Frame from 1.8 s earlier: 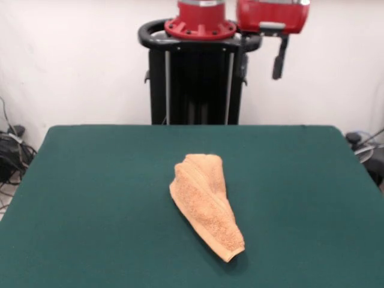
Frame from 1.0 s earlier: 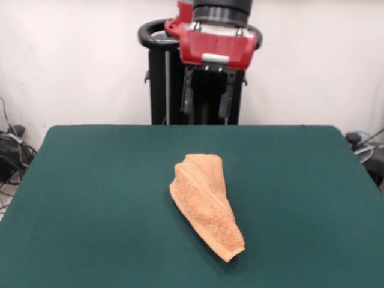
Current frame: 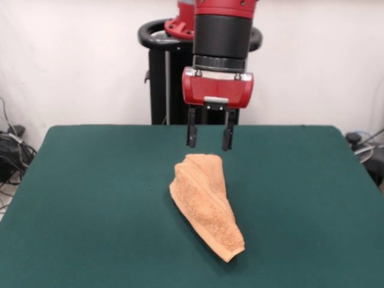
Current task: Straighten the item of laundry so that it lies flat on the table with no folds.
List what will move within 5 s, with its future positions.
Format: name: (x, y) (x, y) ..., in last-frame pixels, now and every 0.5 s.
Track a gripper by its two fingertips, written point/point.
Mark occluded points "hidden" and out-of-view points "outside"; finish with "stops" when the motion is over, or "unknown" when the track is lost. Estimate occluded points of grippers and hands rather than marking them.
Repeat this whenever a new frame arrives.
orange towel: (206, 203) (206, 203) (206, 203) (206, 203) (206, 203) (206, 204) (206, 205) (206, 206) (203, 200) (200, 193) (200, 194)
gripper: (223, 148)/(199, 146) (225, 149)/(201, 147) (221, 169)/(196, 167) (220, 187)/(196, 185) (220, 205)/(197, 204) (222, 227)/(199, 226) (224, 242)/(202, 241) (224, 246)/(203, 245) (221, 238)/(200, 238) (221, 227)/(200, 228) (224, 235)/(203, 236)

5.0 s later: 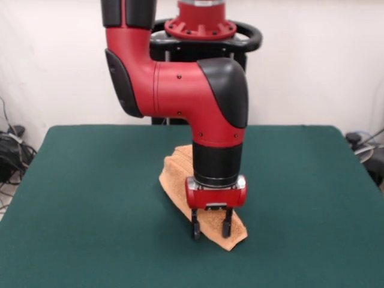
gripper: (224, 235)/(203, 236) (217, 238)/(217, 238) (218, 239)/(218, 239) (228, 227)/(228, 227) (240, 191)/(240, 191) (246, 174)/(226, 175) (248, 173)/(227, 174) (254, 187)/(233, 188) (253, 195)/(232, 196) (245, 211)/(224, 210) (247, 228)/(226, 225)

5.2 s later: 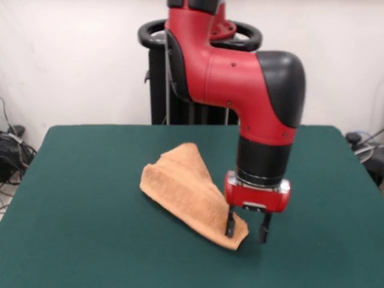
gripper: (255, 239)/(233, 235) (291, 262)/(266, 257) (291, 277)/(265, 270) (279, 274)/(254, 266) (270, 264)/(245, 256) (268, 255)/(244, 247) (265, 254)/(241, 245) (262, 253)/(239, 244) (259, 249)/(237, 240) (251, 241)/(231, 232) (243, 239)/(224, 230)

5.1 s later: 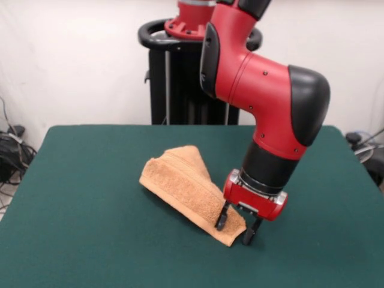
orange towel: (190, 193) (189, 192) (189, 192) (189, 191) (188, 185) (191, 177) (215, 171) (258, 165) (292, 140) (305, 106) (287, 92)
gripper: (242, 241)/(222, 231) (237, 240)/(224, 234) (229, 239)/(229, 239) (229, 239)/(229, 239) (227, 225)/(227, 225) (234, 189)/(234, 189) (243, 141)/(243, 141) (279, 98)/(279, 98) (325, 60)/(325, 60) (332, 20)/(332, 20) (308, 1)/(308, 1)

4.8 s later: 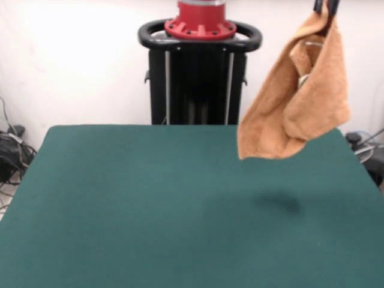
orange towel: (298, 97) (274, 91) (240, 98) (227, 112) (234, 118) (228, 132) (249, 132) (228, 140) (221, 142) (250, 133) (223, 146)
gripper: (326, 12)/(326, 12) outside (252, 2)/(252, 2) (233, 29)/(233, 29) (244, 38)/(244, 38) (246, 40)/(246, 40) (252, 51)/(252, 51) (234, 53)/(234, 53) (234, 53)/(234, 53) (254, 45)/(254, 45) (246, 50)/(246, 50)

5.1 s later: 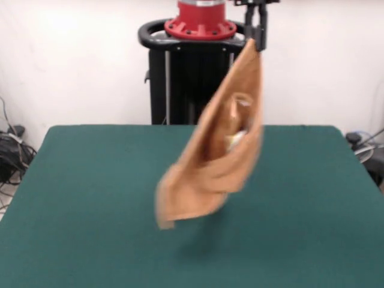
orange towel: (214, 150) (320, 182) (333, 194) stops
gripper: (251, 50)/(251, 50) (282, 48)/(282, 48) (283, 48)/(283, 48) (283, 50)/(283, 50) (280, 70)/(273, 70) (281, 78)/(257, 76) (265, 95)/(243, 92) (250, 118)/(229, 114) (257, 131)/(236, 127) (274, 141)/(252, 138) (281, 150)/(259, 147)

